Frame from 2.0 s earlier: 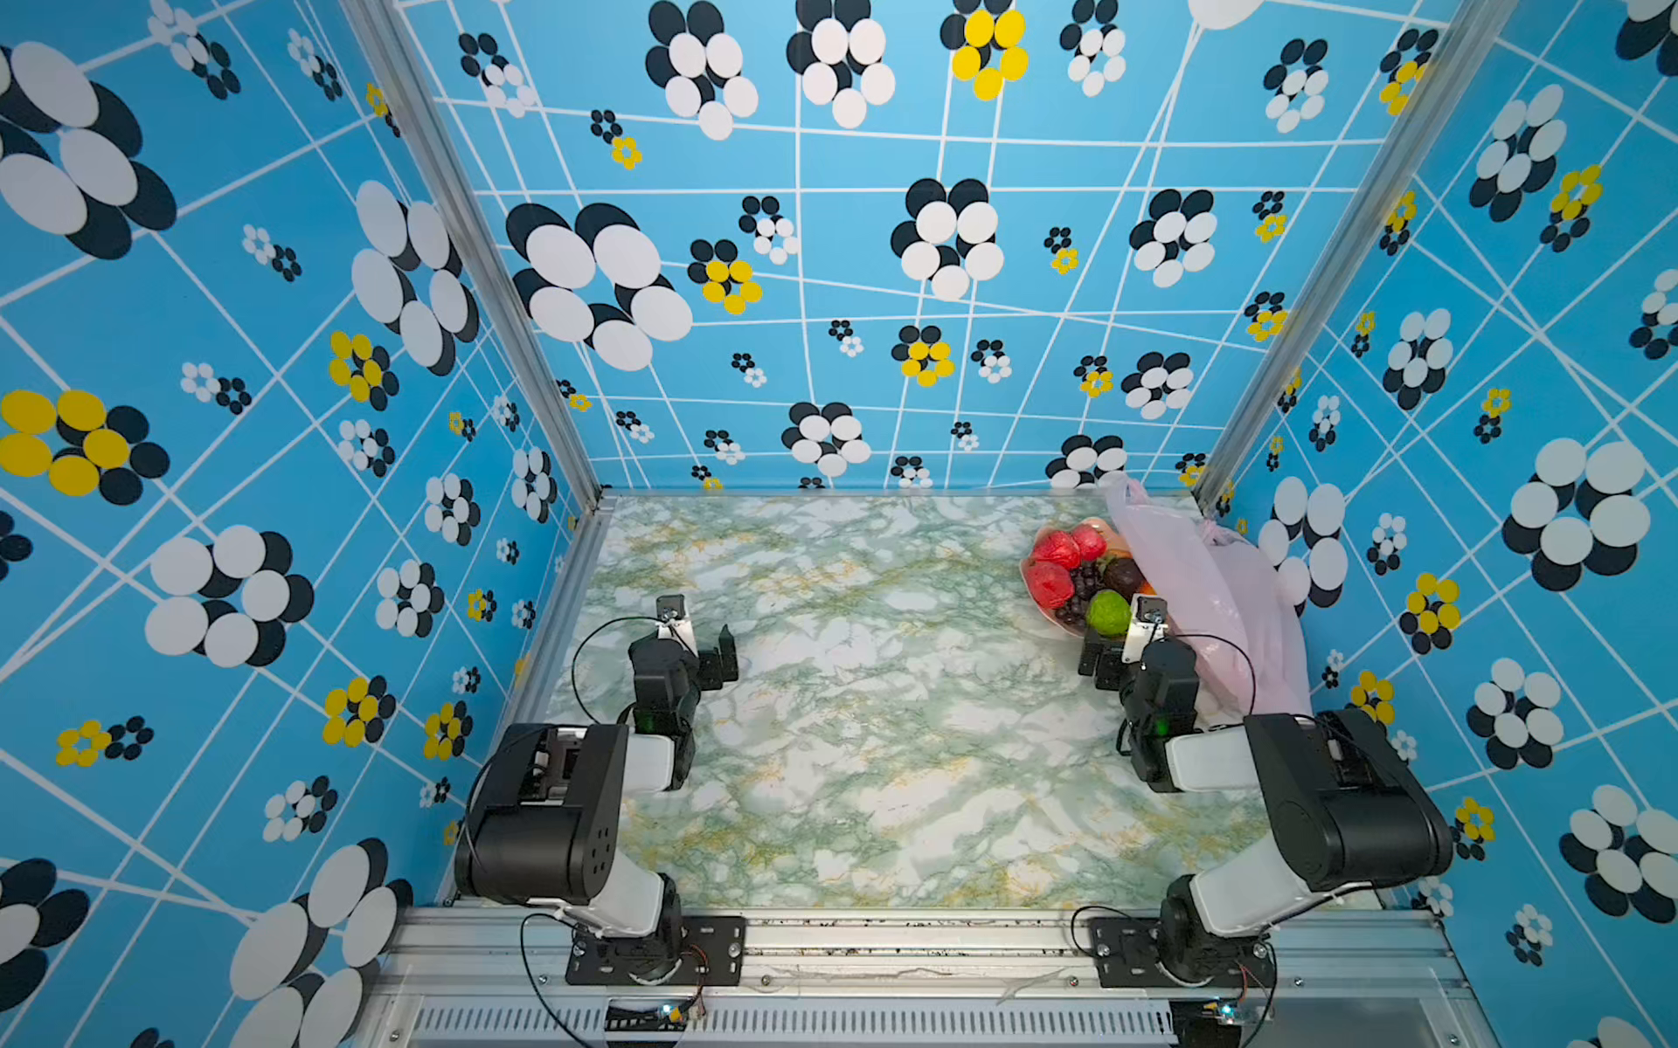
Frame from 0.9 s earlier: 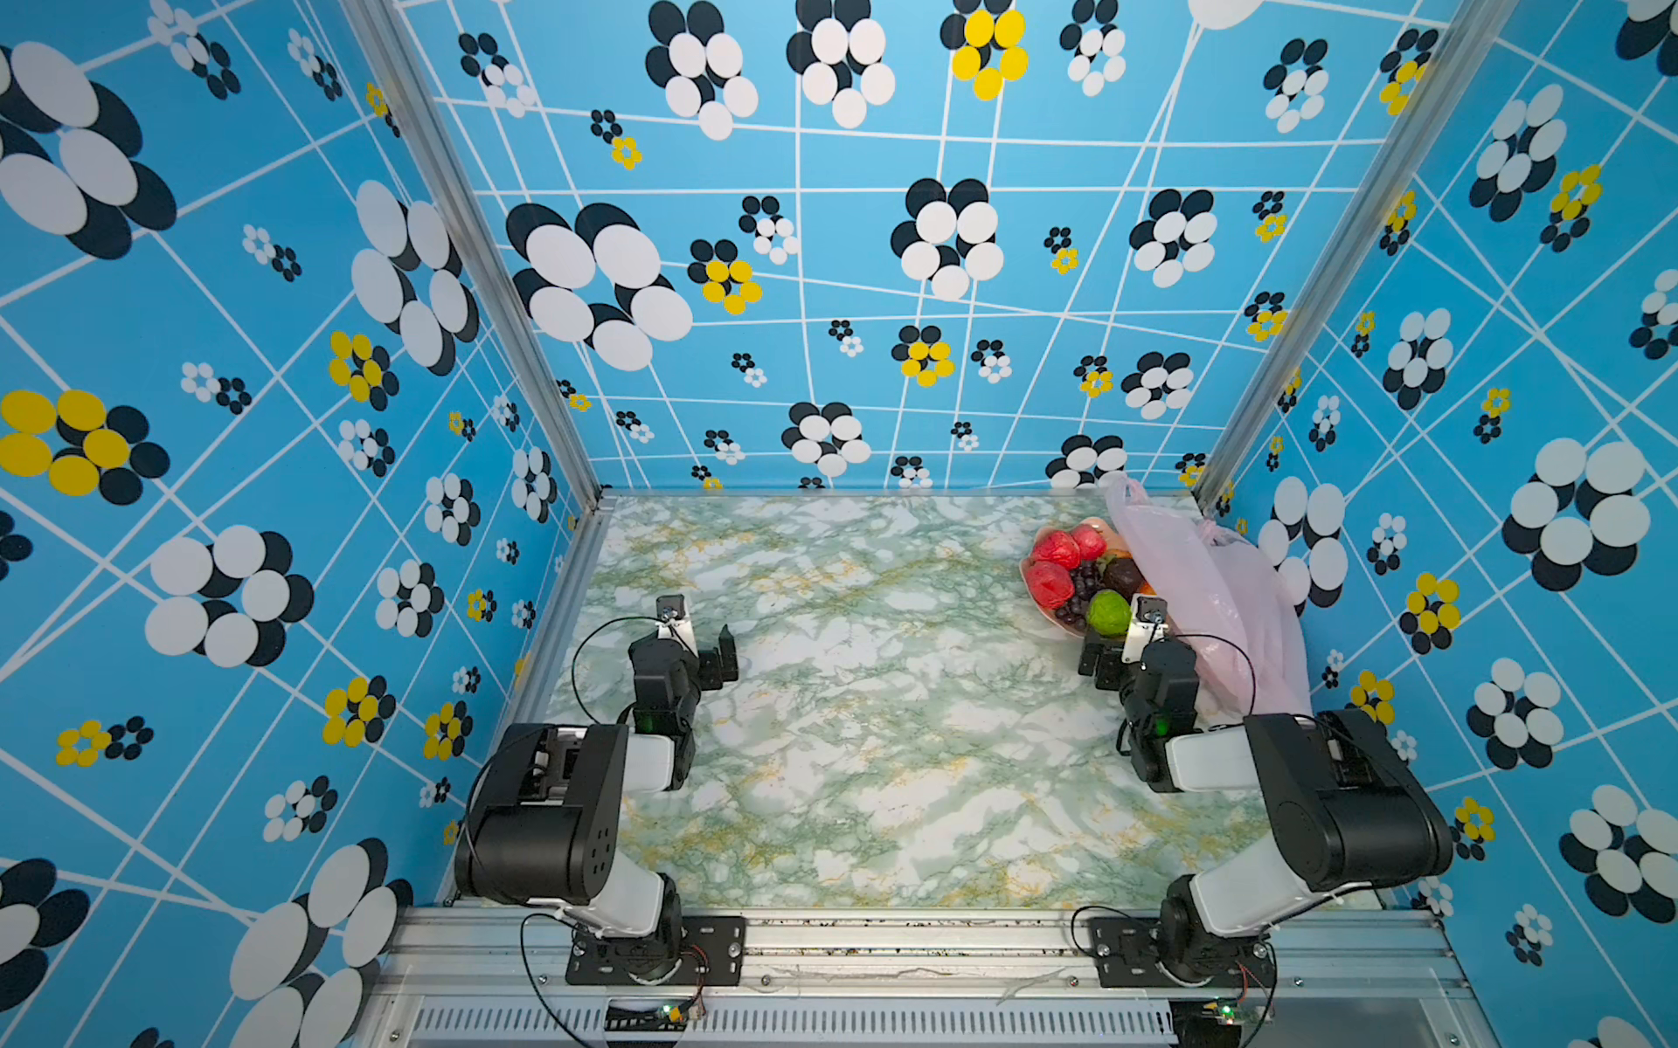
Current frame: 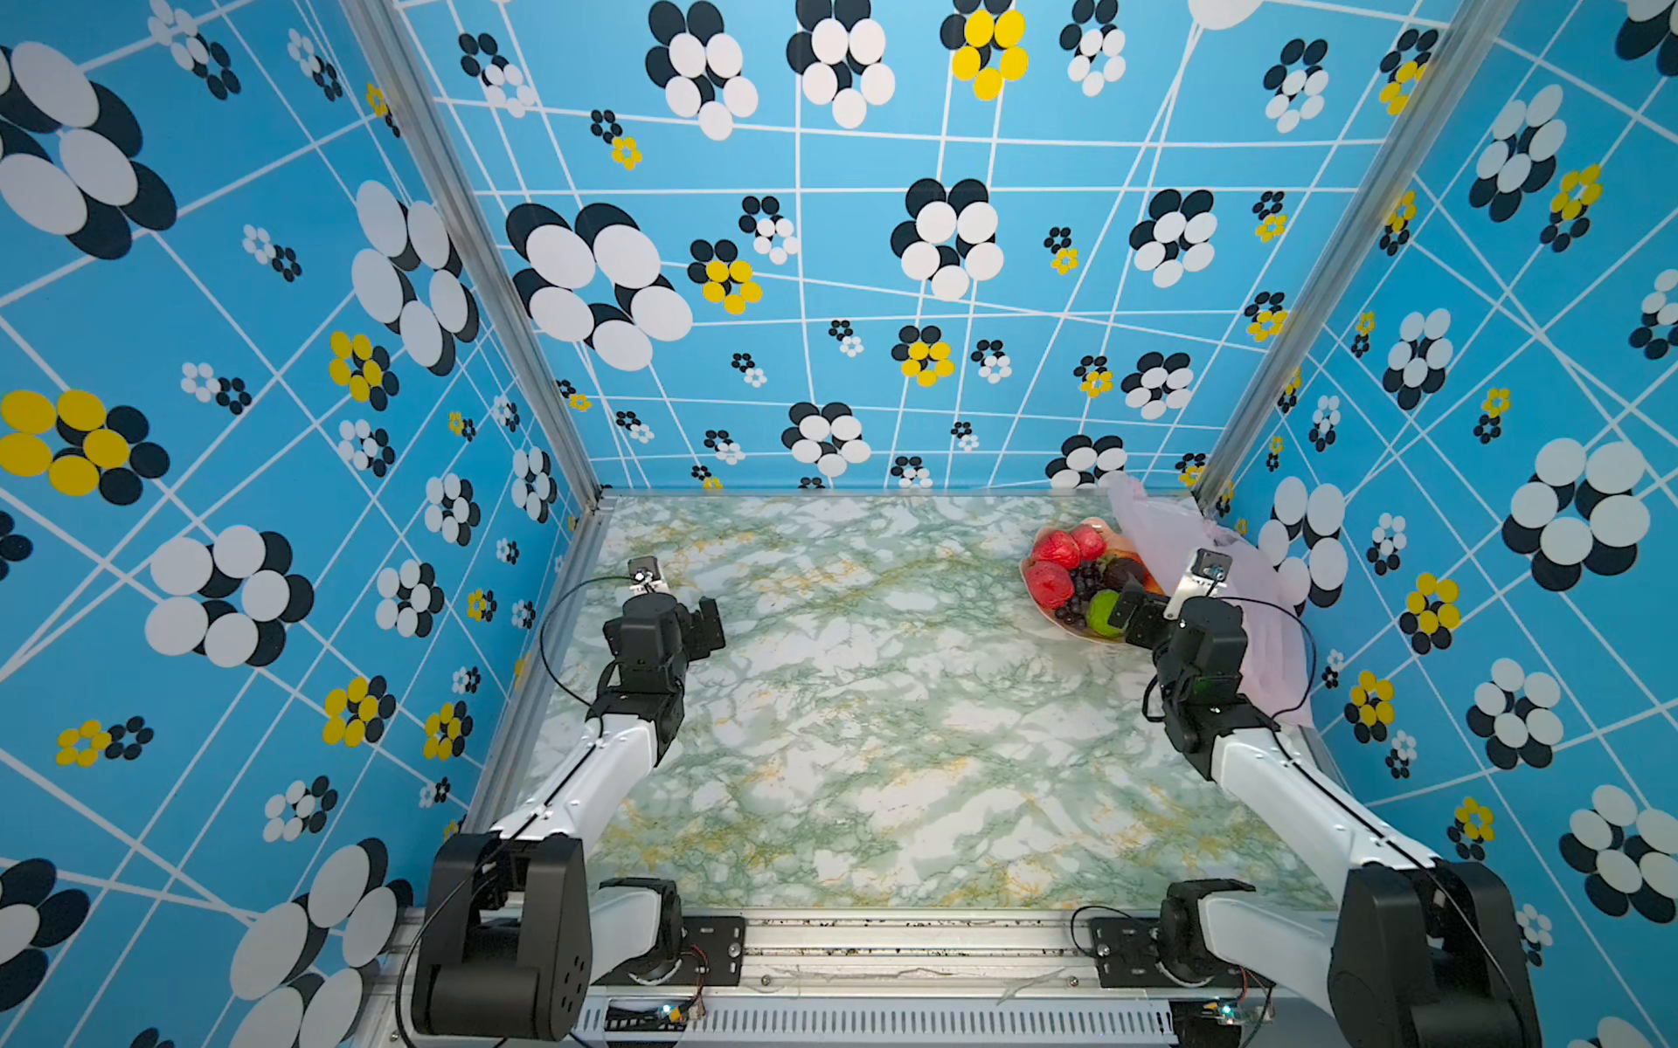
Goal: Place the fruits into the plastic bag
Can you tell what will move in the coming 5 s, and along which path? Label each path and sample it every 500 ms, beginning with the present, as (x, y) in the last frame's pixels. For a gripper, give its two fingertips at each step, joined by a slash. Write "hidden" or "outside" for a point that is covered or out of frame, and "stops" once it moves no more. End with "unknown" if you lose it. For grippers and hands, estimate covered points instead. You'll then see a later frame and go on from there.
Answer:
pink plastic bag: (1219, 595) (1219, 595) (1215, 589) (1212, 585) (1203, 575) (1191, 563) (1184, 558) (1181, 556) (1176, 554) (1152, 553) (1120, 562)
bowl of fruit: (1093, 582) (1093, 582) (1093, 582) (1093, 582) (1093, 582) (1093, 582) (1092, 581) (1089, 580) (1081, 583) (1037, 596) (976, 644)
robot's left gripper: (633, 610)/(699, 597) (652, 618)/(719, 599) (688, 623)/(752, 613) stops
robot's right gripper: (1129, 579)/(1199, 598) (1101, 589)/(1158, 619) (1143, 621)/(1163, 668) (1142, 654)/(1152, 687) (1137, 646)/(1146, 672) (1136, 636)/(1143, 655) (1133, 633)/(1138, 644) (1127, 629)/(1128, 631) (1126, 627)/(1127, 629) (1081, 637)/(1082, 639) (1004, 668)/(1006, 669)

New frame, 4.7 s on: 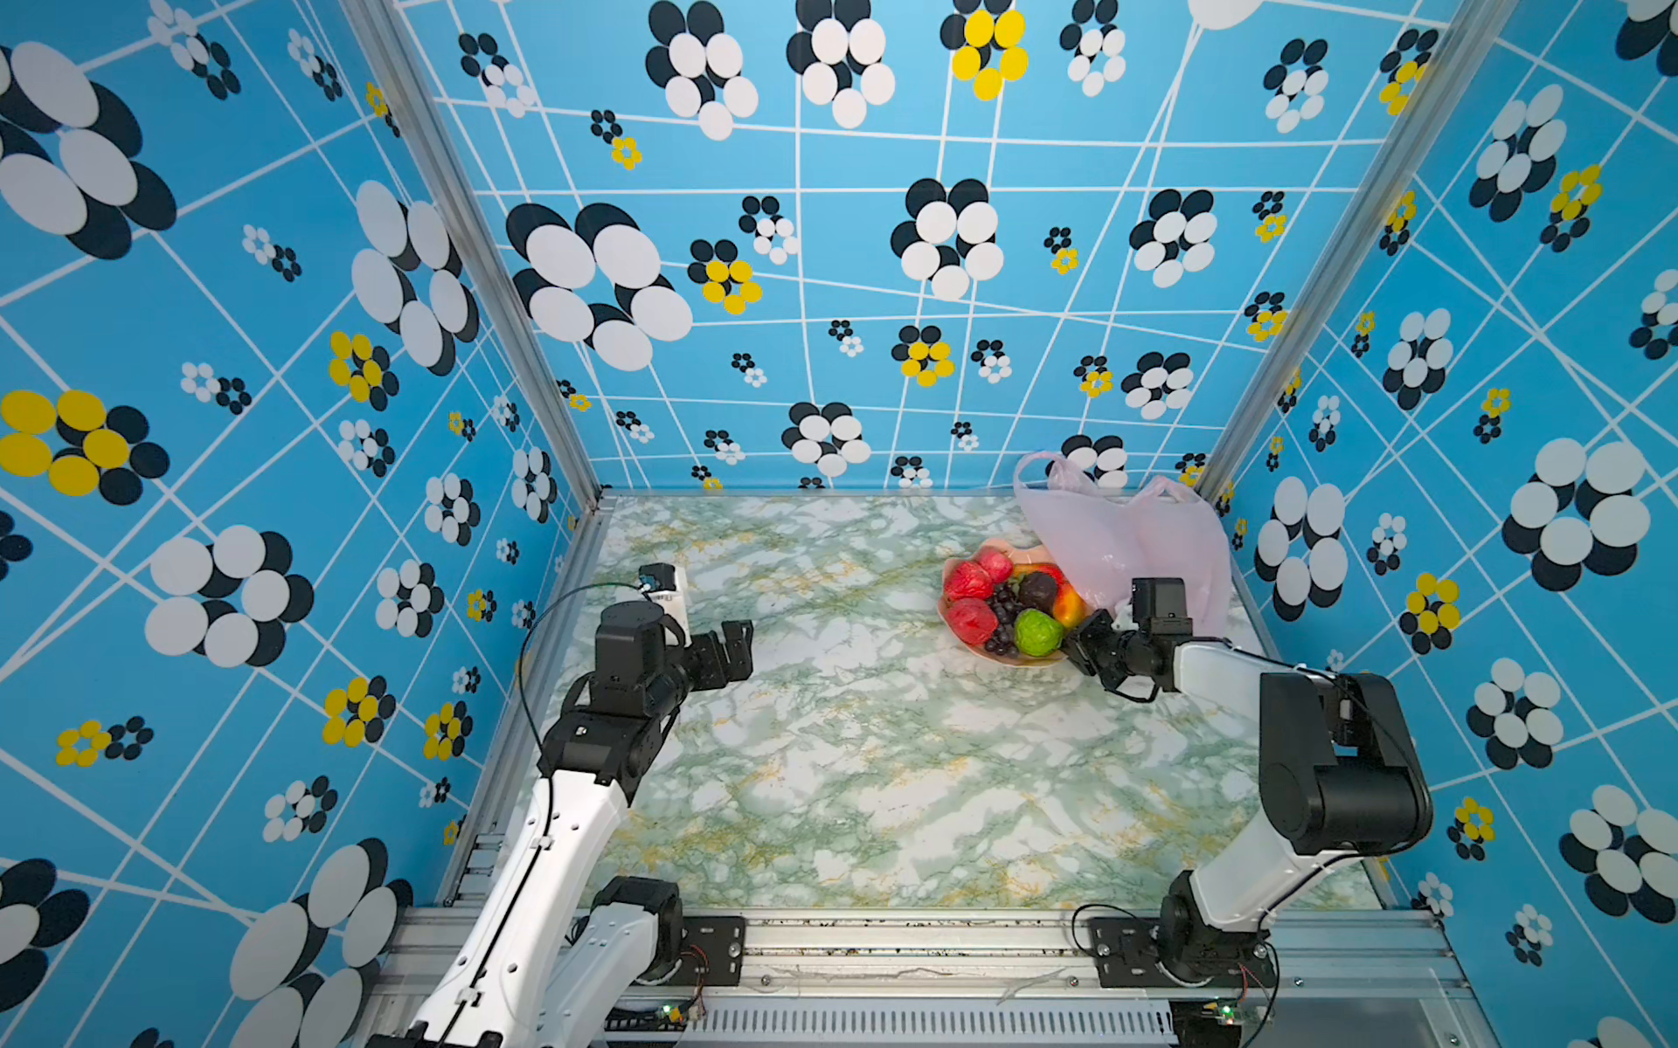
pink plastic bag: (1138, 553) (1108, 568) (1091, 576) (1091, 576) (1091, 576) (1091, 576) (1091, 576) (1093, 575) (1099, 572) (1104, 564) (1074, 537)
bowl of fruit: (1012, 605) (951, 669) (918, 716) (927, 731) (934, 735) stops
robot's right gripper: (1058, 644)/(1059, 646) (987, 684)/(989, 686) (988, 738)/(989, 739) (992, 747)/(995, 748) (1005, 755)/(1018, 760) (1015, 752)/(1031, 757) (1038, 697)/(1092, 716) (1060, 610)/(1121, 635) (1050, 608)/(1094, 624) (1079, 615)/(1080, 616) (1060, 602)/(1061, 601)

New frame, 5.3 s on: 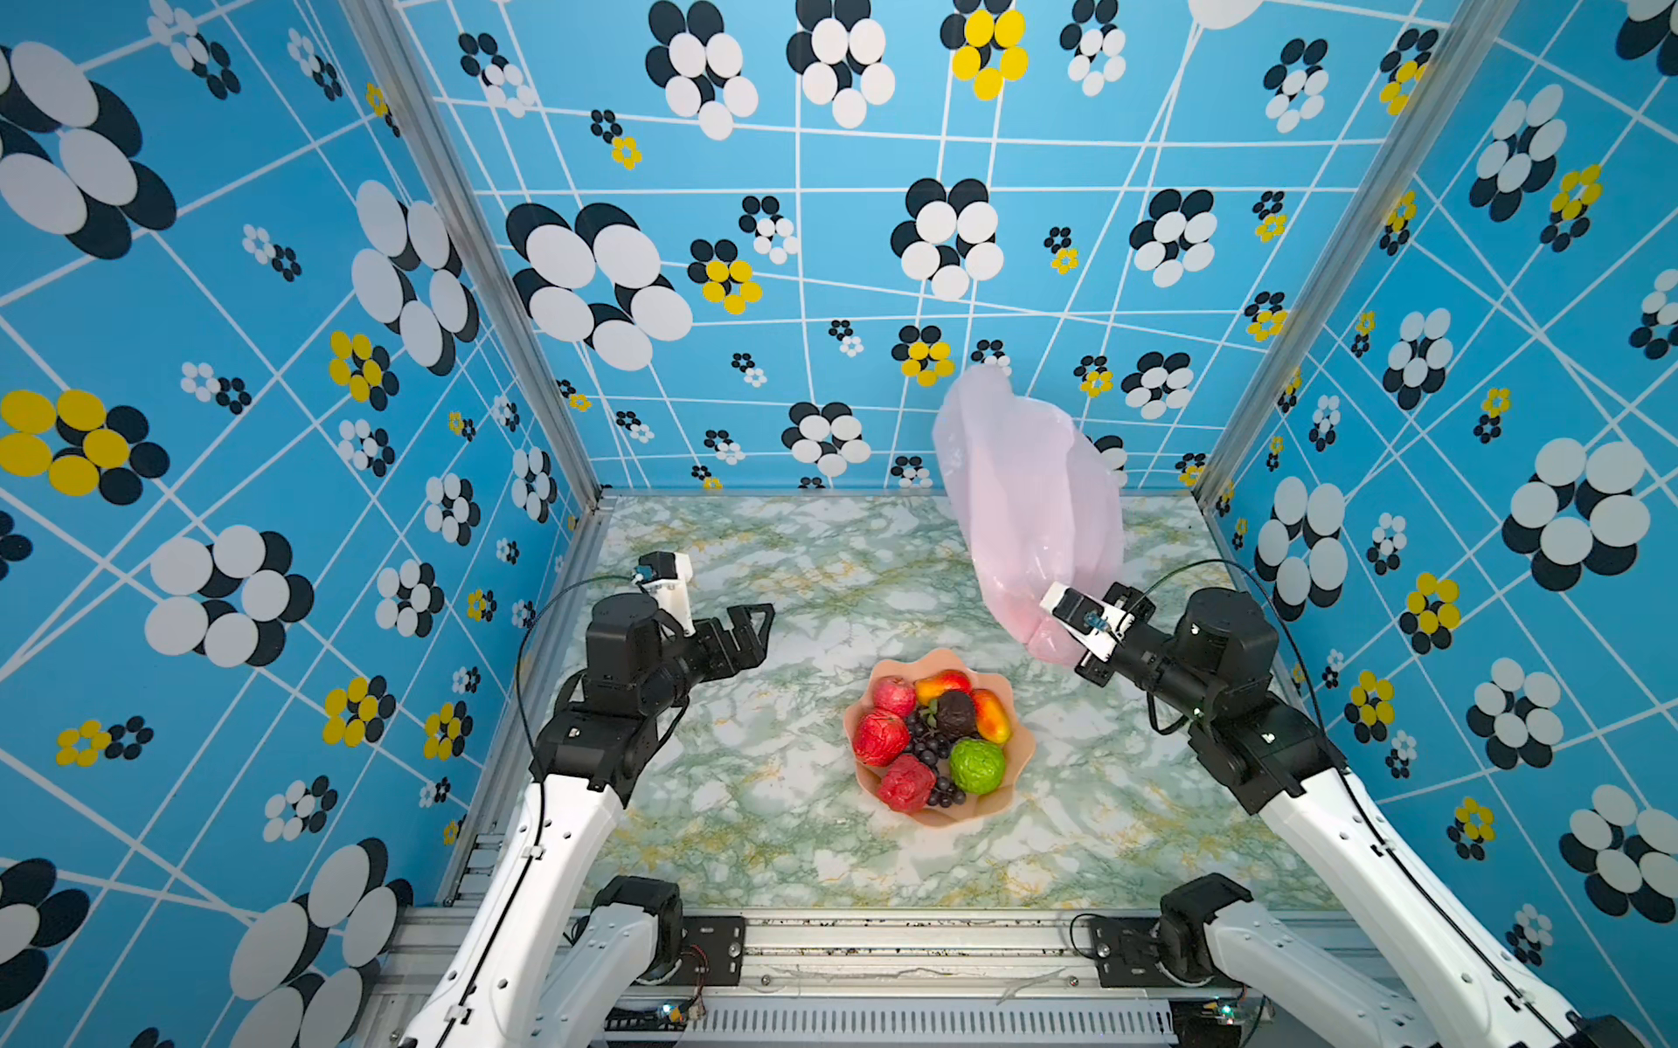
pink plastic bag: (1030, 506) (965, 527) (923, 574) (923, 652) (919, 674) (918, 676) (920, 676) (920, 668) (905, 645) (886, 626) (891, 650)
robot's left gripper: (714, 622)/(772, 611) (706, 593)/(756, 579) (694, 525)/(752, 528) (747, 579)/(798, 619) (776, 664)/(817, 711) (763, 685)/(807, 719) (783, 681)/(804, 685) (801, 670)/(803, 670) (819, 596)/(819, 595) (849, 537)/(849, 537) (903, 515)/(903, 515)
robot's right gripper: (1042, 596)/(1042, 594) (1047, 608)/(1048, 607) (1050, 611)/(1051, 609) (1040, 614)/(1041, 613) (1022, 620)/(1022, 618) (1029, 614)/(1029, 612) (1029, 614)/(1029, 612) (1024, 608)/(1025, 607) (1027, 604)/(1086, 553) (1079, 577)/(1141, 575) (953, 585)/(963, 623)

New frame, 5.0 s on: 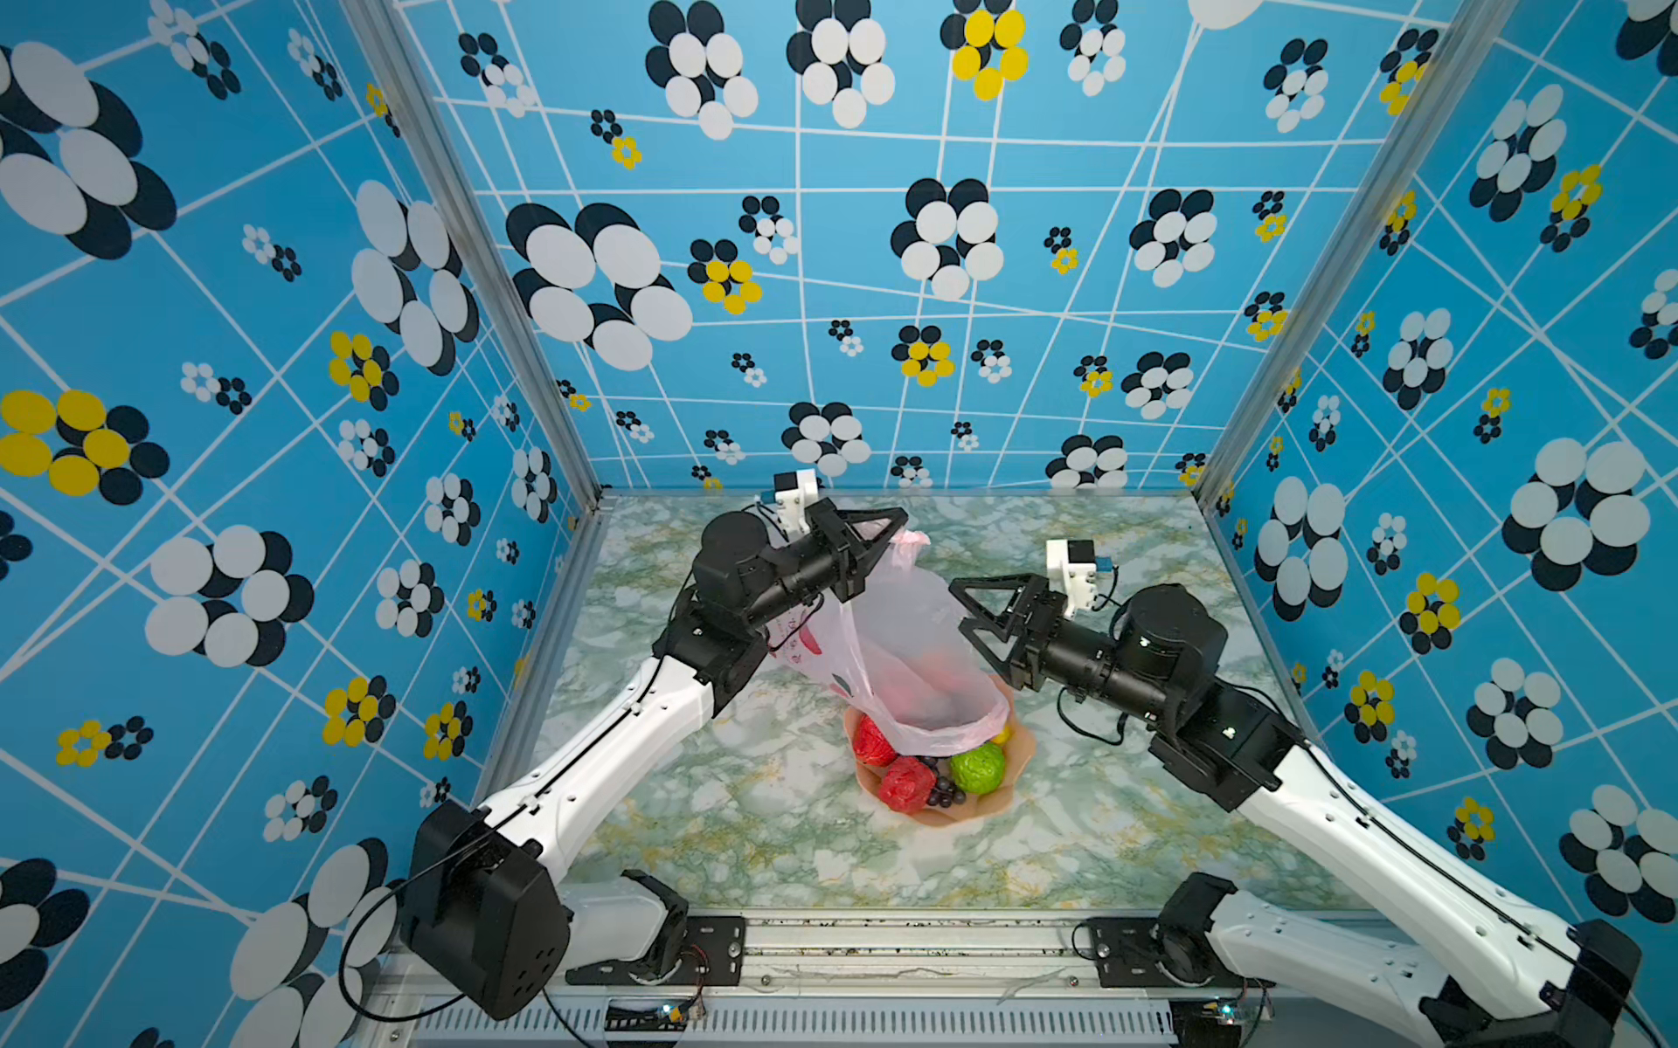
pink plastic bag: (891, 650) (918, 663) (926, 662) (921, 652) (916, 649) (906, 671) (913, 671) (923, 662) (928, 667) (926, 668) (875, 605)
robot's left gripper: (903, 515)/(903, 515) (926, 523)/(926, 523) (939, 536)/(939, 536) (814, 564)/(865, 572) (820, 580)/(872, 657) (883, 519)/(913, 574) (903, 536)/(904, 537) (887, 524)/(887, 525) (894, 557)/(895, 557) (895, 563)/(896, 563) (795, 529)/(795, 529)
robot's right gripper: (953, 585)/(963, 623) (963, 552)/(947, 610) (940, 554)/(939, 556) (966, 531)/(966, 533) (935, 513)/(935, 514) (918, 518)/(918, 519) (915, 515)/(918, 525) (998, 538)/(1019, 575) (1018, 723)/(1071, 755) (998, 735)/(1031, 759) (983, 599)/(984, 600)

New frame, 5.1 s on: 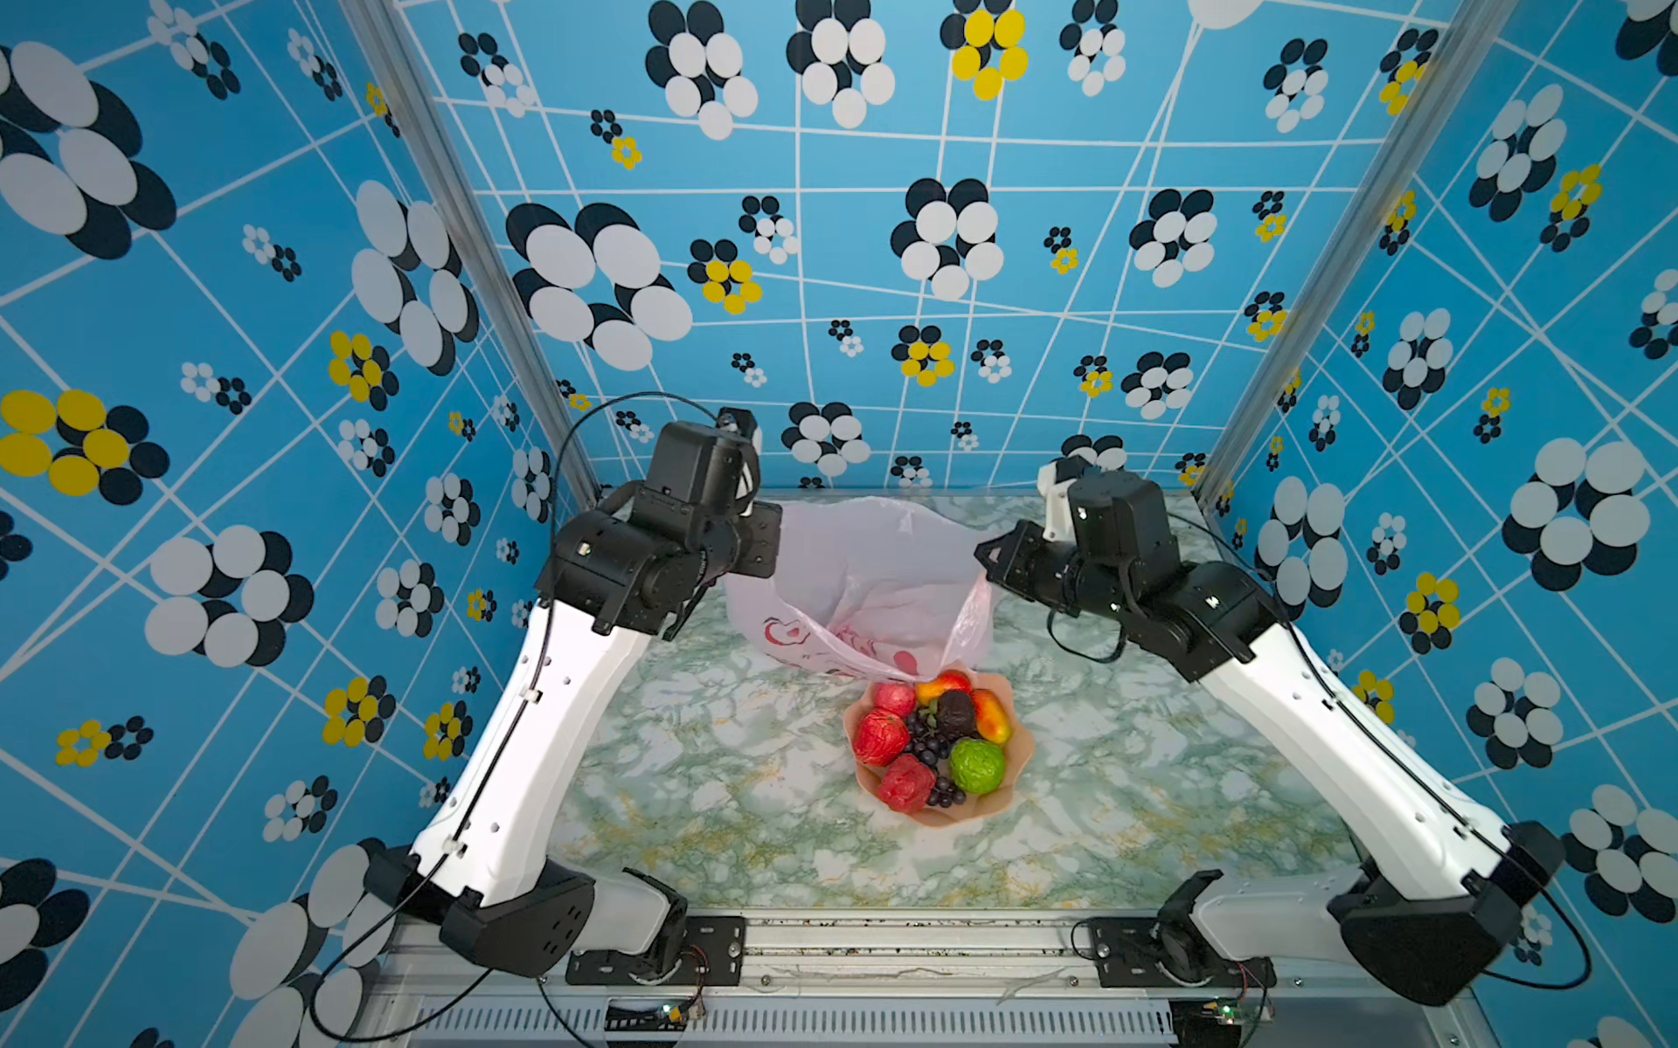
pink plastic bag: (863, 589) (825, 517) (824, 488) (857, 549) (871, 452) (878, 309) (838, 514) (842, 409) (889, 310) (818, 514) (785, 561)
robot's left gripper: (760, 525)/(760, 525) (747, 378)/(748, 378) (787, 535)/(787, 535) (755, 556)/(755, 556) (787, 388)/(787, 388) (815, 521)/(815, 521) (751, 548)/(751, 548) (728, 471)/(728, 471) (768, 520)/(769, 520) (762, 607)/(762, 607) (738, 618)/(739, 618)
robot's right gripper: (978, 554)/(979, 554) (910, 341)/(911, 341) (920, 535)/(921, 534) (950, 532)/(951, 532) (940, 368)/(942, 368) (947, 473)/(948, 472) (959, 520)/(960, 520) (908, 435)/(909, 435) (989, 421)/(991, 420) (915, 577)/(916, 577) (899, 556)/(900, 556)

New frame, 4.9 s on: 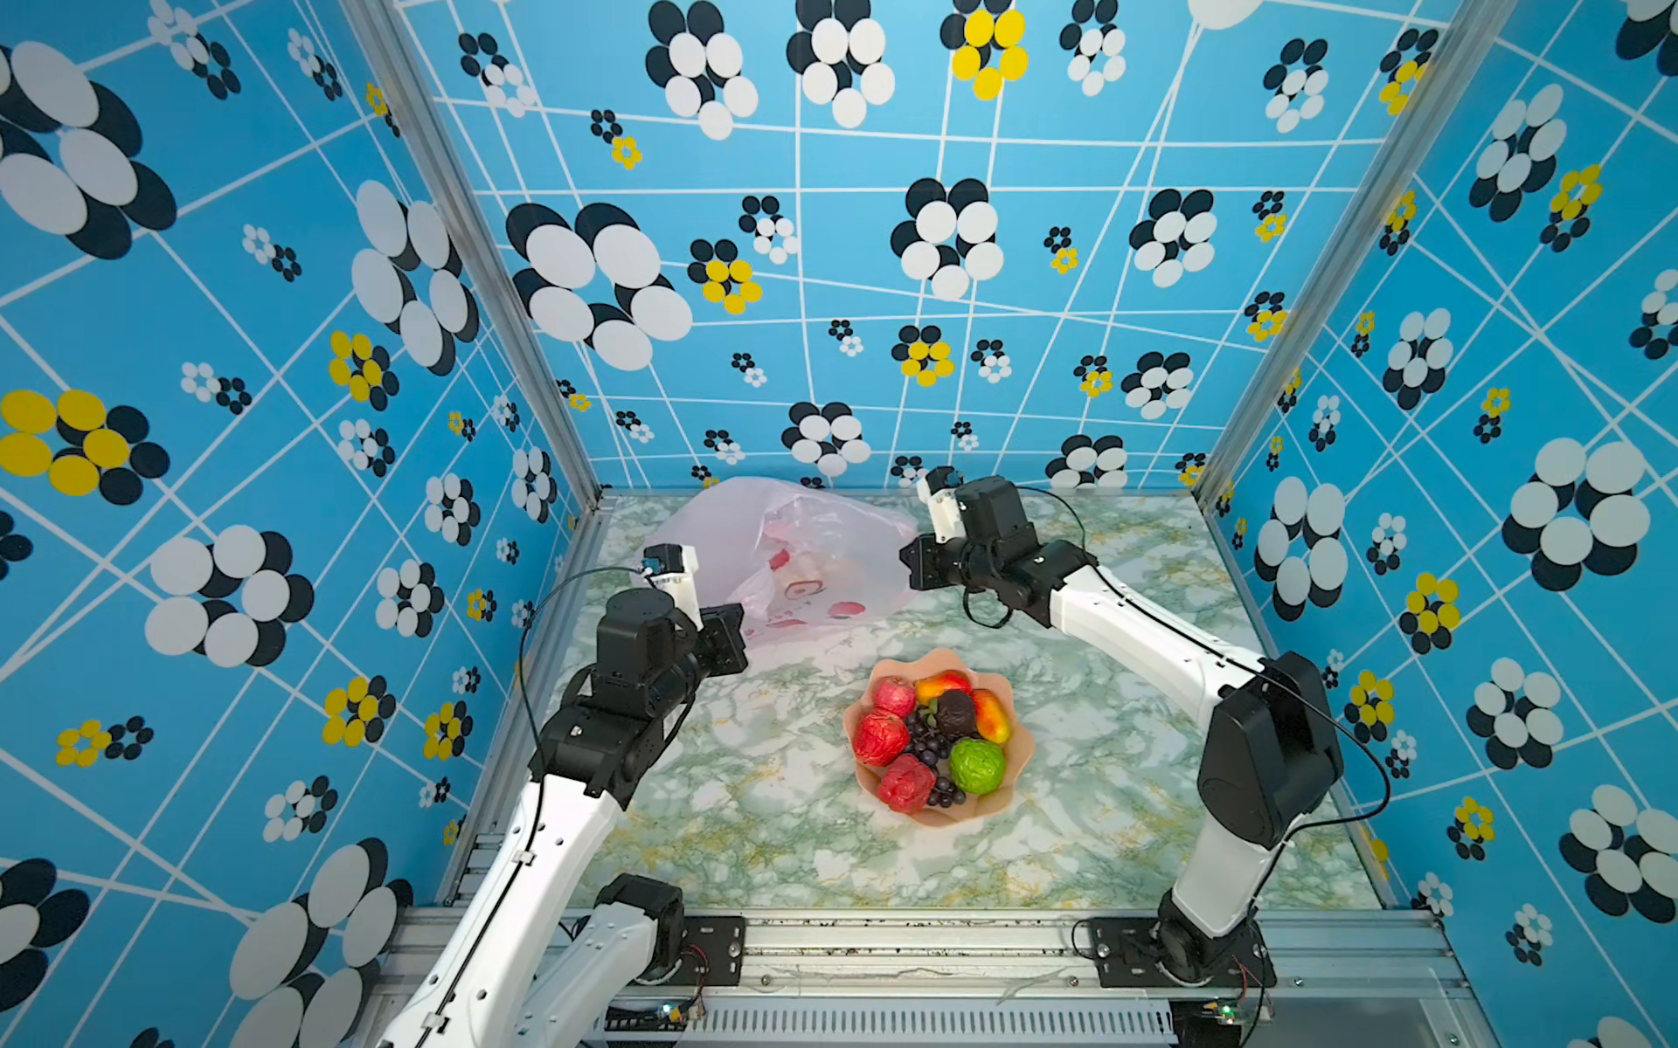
pink plastic bag: (787, 558) (779, 574) (785, 572) (789, 571) (790, 572) (787, 576) (758, 587) (775, 598) (784, 612) stops
robot's left gripper: (741, 608)/(741, 608) (727, 634)/(747, 631) (751, 662)/(800, 668) (791, 701)/(839, 716) (805, 692)/(807, 693) (741, 666)/(741, 666) (762, 677)/(762, 677) (868, 643)/(868, 643) (833, 676)/(833, 676) (826, 685)/(826, 685) (823, 688)/(823, 688)
robot's right gripper: (901, 554)/(902, 554) (903, 554)/(904, 554) (886, 539)/(887, 539) (880, 537)/(881, 537) (880, 537)/(881, 537) (925, 557)/(927, 557) (938, 545)/(995, 545) (978, 629)/(1032, 622) (988, 676)/(1030, 671) (945, 729)/(991, 713) (903, 824)/(938, 757)

